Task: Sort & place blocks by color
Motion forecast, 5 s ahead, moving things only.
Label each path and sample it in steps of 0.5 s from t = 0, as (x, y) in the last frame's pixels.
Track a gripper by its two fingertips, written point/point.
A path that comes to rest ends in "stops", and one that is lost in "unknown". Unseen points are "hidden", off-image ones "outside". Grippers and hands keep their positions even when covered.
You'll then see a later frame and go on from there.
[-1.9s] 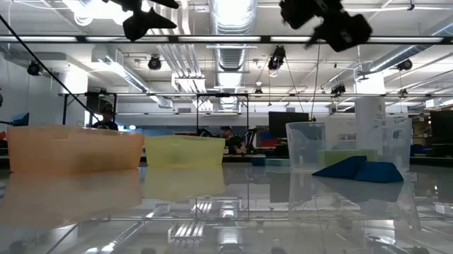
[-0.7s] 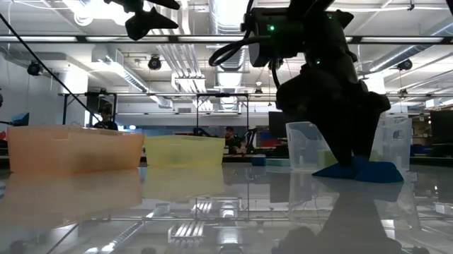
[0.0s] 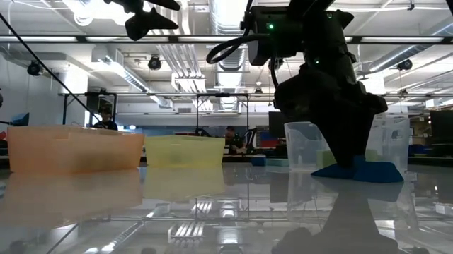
blue wedge block: (342, 168) (301, 99) (256, 7) hidden hidden hidden hidden hidden (185, 92) (185, 116) (187, 144)
robot's left gripper: (176, 26)/(178, 10) (177, 24)/(179, 7) outside outside outside outside outside (225, 1)/outside (191, 89)/(197, 82) (188, 116)/(195, 112) (186, 138)/(193, 136)
robot's right gripper: (346, 169)/(354, 169) (304, 92)/(312, 99) outside/(262, 12) outside outside outside outside outside outside outside outside

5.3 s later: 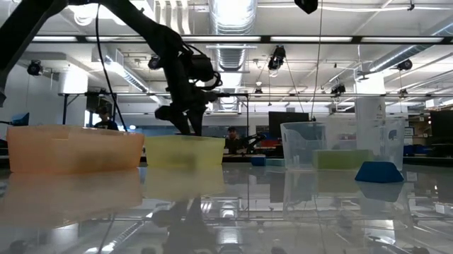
small blue block: (258, 161) (258, 161) (258, 161) (258, 161) (258, 161) (258, 161) (259, 161) (260, 161) (253, 153) (246, 143) (226, 116)
robot's left gripper: (187, 138)/(195, 135) (192, 109)/(200, 105) (192, 45)/(198, 36) (186, 3)/outside outside outside outside outside outside stops
robot's right gripper: outside outside/(268, 3) (256, 15)/(264, 30) (254, 63)/(262, 72) (249, 119)/(256, 122) (257, 149)/(264, 150) (256, 155)/(264, 155) (258, 167)/(265, 166) (259, 166)/(264, 166) (244, 145)/(250, 146) (218, 119)/(225, 121)

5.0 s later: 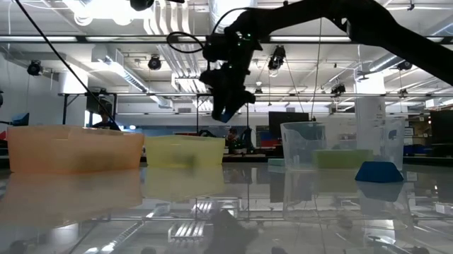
small blue block: (226, 116) (204, 129) (203, 131) (199, 143) (193, 162) stops
robot's left gripper: (182, 2)/outside outside outside outside outside outside outside outside outside outside outside
robot's right gripper: (218, 119)/(225, 121) (197, 127)/(205, 129) (197, 131)/(205, 133) (197, 130)/(208, 133) (221, 102)/(230, 108) (227, 53)/(235, 62) (231, 27)/(239, 37) (228, 22)/(236, 34) (227, 21)/(236, 33) (228, 21)/(237, 33) (234, 15)/(242, 27)

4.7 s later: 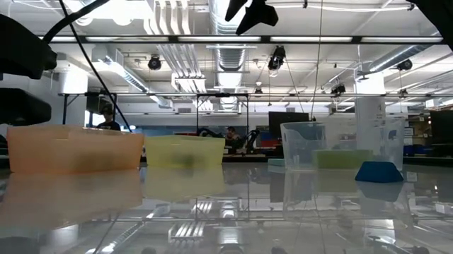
green block: hidden hidden (134, 2) hidden hidden hidden hidden (278, 44) (286, 71) (299, 114) (305, 129)
robot's left gripper: outside outside (90, 31)/(83, 16) outside outside outside outside outside outside outside outside
robot's right gripper: (229, 22)/(238, 34) outside/(242, 10) outside outside outside outside outside (250, 17)/(252, 25) (271, 65)/(273, 70) (282, 110)/(289, 114) (293, 129)/(304, 133)

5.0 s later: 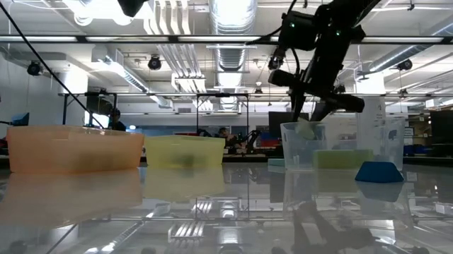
green block: (305, 129) (301, 145) (299, 152) stops
robot's left gripper: outside outside outside outside outside outside (176, 1)/outside (175, 2)/outside stops
robot's right gripper: (293, 129)/(304, 133) (291, 129)/(307, 135) (289, 126)/(306, 132) (287, 99)/(298, 106) (282, 82)/(282, 83) (275, 88)/(275, 88) (271, 121)/(274, 121) (270, 150)/(285, 149) (269, 162)/(284, 160) (270, 167)/(281, 166) (272, 167)/(278, 167)

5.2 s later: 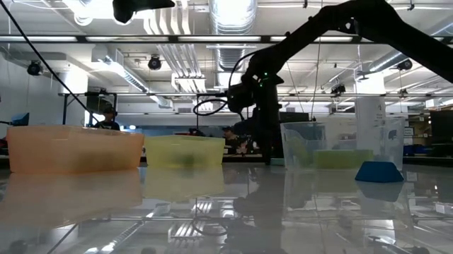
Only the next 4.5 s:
light teal block: (280, 162) (269, 118) (258, 64) (240, 16) (227, 2) hidden hidden hidden (196, 14) (161, 56)
robot's left gripper: (174, 4)/outside outside outside outside outside outside outside outside (210, 15)/(213, 1) (148, 74)/(154, 65)
robot's right gripper: (271, 164)/(278, 164) (261, 126)/(268, 127) (250, 63)/(257, 67) (234, 0)/(239, 8) outside outside outside outside outside outside

